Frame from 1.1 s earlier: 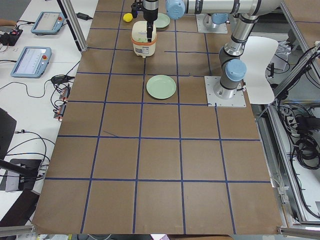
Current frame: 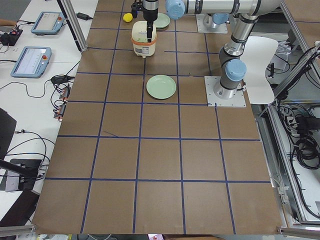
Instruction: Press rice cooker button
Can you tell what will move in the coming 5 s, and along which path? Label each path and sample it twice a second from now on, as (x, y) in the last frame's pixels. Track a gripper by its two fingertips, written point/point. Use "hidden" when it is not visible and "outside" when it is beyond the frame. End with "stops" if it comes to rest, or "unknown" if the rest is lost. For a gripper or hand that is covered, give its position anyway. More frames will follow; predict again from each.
left gripper: outside outside outside outside (142, 11)/(143, 11) (142, 15)/(143, 15) (142, 18)/(143, 18) (142, 21)/(144, 21) (142, 22)/(144, 22) (142, 19)/(144, 19) (142, 14)/(144, 14)

